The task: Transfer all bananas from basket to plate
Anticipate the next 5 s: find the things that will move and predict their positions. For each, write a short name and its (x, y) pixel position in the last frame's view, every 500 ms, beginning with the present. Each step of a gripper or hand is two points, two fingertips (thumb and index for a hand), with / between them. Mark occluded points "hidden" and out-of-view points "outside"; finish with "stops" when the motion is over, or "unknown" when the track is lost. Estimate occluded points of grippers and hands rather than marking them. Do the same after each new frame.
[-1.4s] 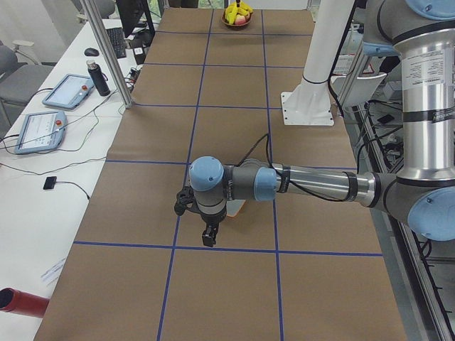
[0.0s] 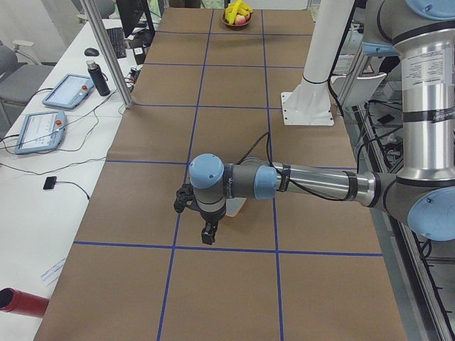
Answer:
long yellow banana: (232, 14) (232, 14) (232, 14) (232, 13) (231, 12) (230, 12) (224, 11) (214, 10) (205, 11) (199, 23) (198, 35)
robot's left gripper: (212, 240)/(220, 216) (213, 242)/(221, 217) (213, 242)/(221, 218) (213, 242)/(221, 218) (214, 243)/(222, 218) (214, 243)/(222, 219) (213, 242)/(221, 217) (203, 232)/(213, 209) (166, 192)/(182, 174) (173, 156)/(184, 138) (186, 119)/(190, 99)
robot's right gripper: (229, 5)/outside (233, 7)/(226, 1) (239, 8)/(231, 4) (242, 9)/(234, 6) (240, 8)/(236, 7) (237, 7)/(233, 5) (230, 3)/(227, 0) (222, 1)/outside (212, 6)/(210, 4) (202, 19)/(202, 17) (199, 32)/(200, 32)

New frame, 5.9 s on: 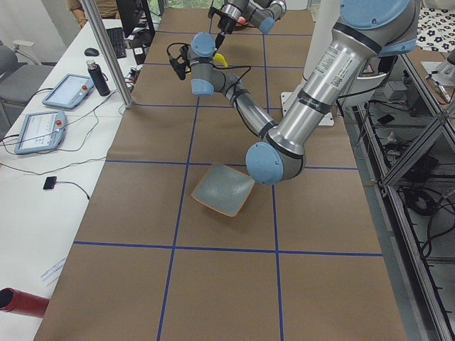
long yellow banana: (210, 60) (210, 62) (211, 64) (211, 67) (211, 69) (212, 71) (209, 93) (209, 130) (211, 169) (214, 179) (216, 183)
human hand: outside outside outside (81, 19)/(80, 24) (80, 20)/(79, 25) (80, 20)/(78, 26) (87, 31)/(83, 37) (94, 42)/(90, 47) (97, 48)/(95, 54) stops
robot's left gripper: (195, 77)/(184, 59) (205, 74)/(192, 59) (213, 73)/(201, 59) (211, 72)/(200, 57) (206, 67)/(201, 61) (205, 69)/(201, 63) (209, 89)/(204, 82) (208, 136)/(205, 129) (214, 175)/(212, 168) (213, 188)/(211, 175) (216, 182)/(215, 162)
robot's right gripper: (211, 56)/(211, 57) (213, 56)/(213, 57) (213, 56)/(212, 57) (214, 57)/(214, 58) (215, 57)/(214, 58) (216, 54)/(214, 56) (211, 51)/(210, 51) (214, 45)/(212, 41) (221, 36)/(217, 30) (224, 28)/(220, 23) (228, 23)/(223, 18)

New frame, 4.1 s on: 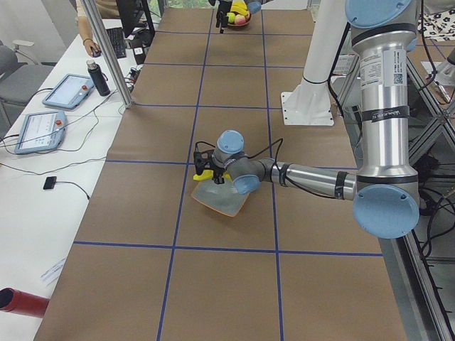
long yellow banana: (211, 175) (214, 180) (217, 184) stops
straight yellow banana: (240, 11) (240, 11) (240, 11) (240, 11) (240, 11) (240, 11) (240, 11) (239, 11) (236, 9) (230, 8) (219, 10)
human hand: (97, 49)/(95, 55) (97, 49)/(95, 55) (97, 49)/(95, 55) (100, 46)/(99, 51) (106, 39)/(107, 44) (112, 32)/(115, 37) (106, 32)/(107, 36) (94, 35)/(92, 40) (96, 43)/(93, 49) (98, 50)/(95, 55) (97, 49)/(94, 55)
robot's left gripper: (214, 179)/(212, 172) (213, 188)/(211, 175) (216, 181)/(216, 161) (216, 177)/(216, 157) (215, 175)/(215, 155) (215, 174)/(215, 154) (215, 174)/(215, 154) (215, 174)/(215, 154) (215, 174)/(215, 154) (215, 174)/(215, 154) (211, 165)/(213, 146)
robot's right gripper: (222, 34)/(218, 29) (225, 27)/(220, 22) (229, 22)/(224, 16) (231, 15)/(227, 9) (225, 13)/(220, 7) (230, 13)/(226, 7) (235, 14)/(232, 8) (235, 14)/(231, 8) (233, 13)/(231, 11) (227, 10)/(225, 8) (213, 7)/(212, 4)

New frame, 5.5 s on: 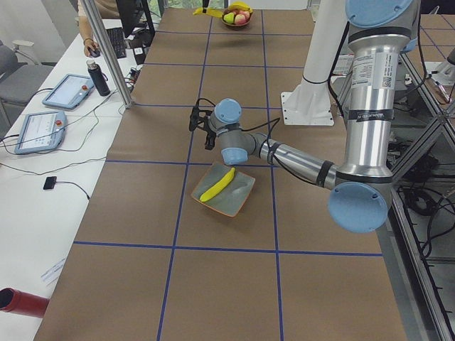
straight yellow banana: (209, 12) (204, 23) (203, 38) (205, 51) (210, 58) (212, 62) (214, 64) (214, 65) (214, 79) (211, 111) (210, 147)
robot's left gripper: (206, 144)/(210, 125) (205, 117)/(209, 98) (211, 89)/(214, 69) (224, 79)/(227, 59) (228, 78)/(231, 58) (228, 78)/(231, 59) (228, 76)/(231, 61) (229, 73)/(230, 65) (228, 78)/(229, 70) (224, 105)/(225, 97) (230, 150)/(228, 142)
robot's right gripper: (205, 15)/(204, 12) (200, 25)/(200, 23) (198, 39)/(199, 38) (202, 53)/(203, 53) (207, 61)/(208, 61) (211, 64)/(211, 64) (212, 65)/(213, 65) (213, 65)/(213, 65) (212, 61)/(213, 61) (204, 52)/(206, 50) (204, 42)/(204, 38)

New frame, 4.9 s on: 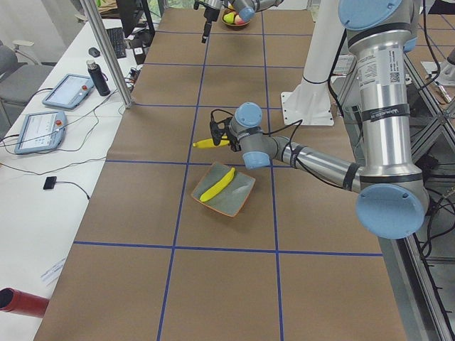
long yellow banana: (218, 186) (218, 186) (220, 187) (222, 189) (224, 190) (225, 189) stops
straight yellow banana: (210, 143) (210, 168) (213, 175) (215, 180) (217, 183) (219, 183) stops
robot's left gripper: (230, 145)/(228, 137) (228, 161)/(222, 155) (224, 162)/(218, 157) (225, 166)/(218, 160) (230, 171)/(219, 160) (229, 155)/(217, 138) (224, 144)/(216, 126) (224, 141)/(217, 122) stops
robot's right gripper: (203, 44)/(204, 40) (207, 35)/(206, 31) (207, 33)/(206, 28) (207, 32)/(206, 27) (207, 32)/(206, 27) (210, 22)/(208, 18) (220, 10)/(218, 4) (231, 6)/(231, 1) (242, 5)/outside stops

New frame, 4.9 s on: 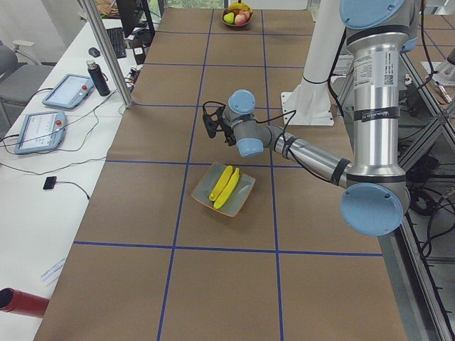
curved yellow banana: (240, 7) (240, 7) (239, 7) (237, 5) (234, 3) (231, 1) (220, 3) (205, 8) (193, 21) (197, 35) (205, 51)
robot's left gripper: (226, 141)/(219, 122) (226, 141)/(219, 122) (225, 141)/(219, 122) (225, 140)/(219, 121) (224, 141)/(218, 122) (224, 139)/(218, 120) (219, 121)/(215, 101) (219, 98)/(217, 78) (221, 89)/(220, 69) (220, 79)/(214, 61) (220, 77)/(213, 59)
robot's right gripper: (240, 5)/(245, 0) (239, 7)/(244, 2) (239, 9)/(243, 4) (239, 10)/(243, 5) (240, 10)/(242, 7) (235, 5)/(237, 3) (224, 2)/(225, 0) (210, 8)/(210, 7) (199, 19)/(198, 19) (202, 46)/(201, 46) (216, 61)/(214, 62)

